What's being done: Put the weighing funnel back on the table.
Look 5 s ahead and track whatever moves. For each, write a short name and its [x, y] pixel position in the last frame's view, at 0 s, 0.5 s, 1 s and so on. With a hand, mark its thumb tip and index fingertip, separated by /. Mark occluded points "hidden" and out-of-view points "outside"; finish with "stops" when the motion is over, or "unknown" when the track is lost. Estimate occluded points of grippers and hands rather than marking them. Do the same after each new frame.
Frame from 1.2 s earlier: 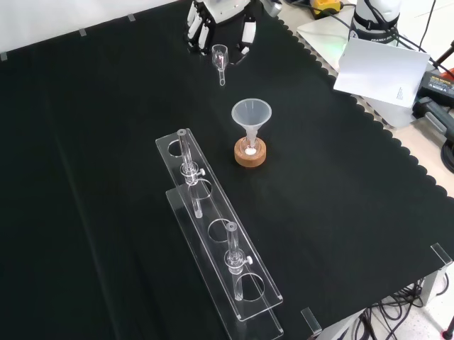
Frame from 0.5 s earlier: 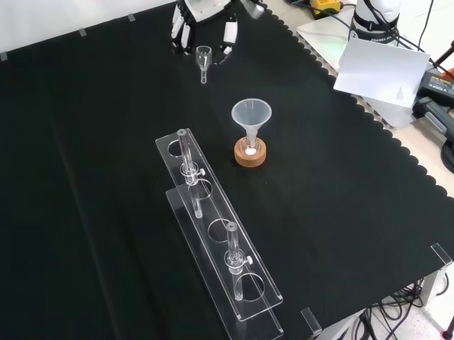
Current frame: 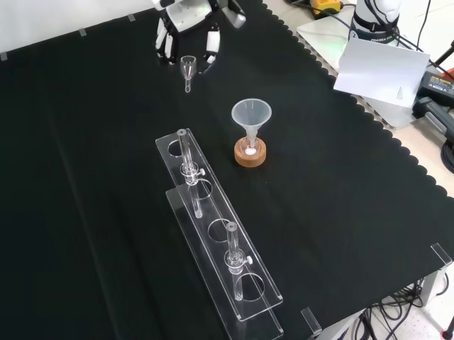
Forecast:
glass weighing funnel: [188, 71] [169, 98] [154, 121] [154, 128] [156, 134] [159, 143] [162, 148] [164, 152] stops
robot hand: [199, 73]/[177, 65] [179, 101]/[157, 94] [166, 123]/[143, 117] [166, 130]/[144, 125] [167, 136]/[146, 133] [170, 144]/[149, 142] [173, 149]/[152, 147] [175, 151]/[153, 151] [177, 151]/[150, 152] [180, 150]/[148, 153] [182, 150]/[145, 154]

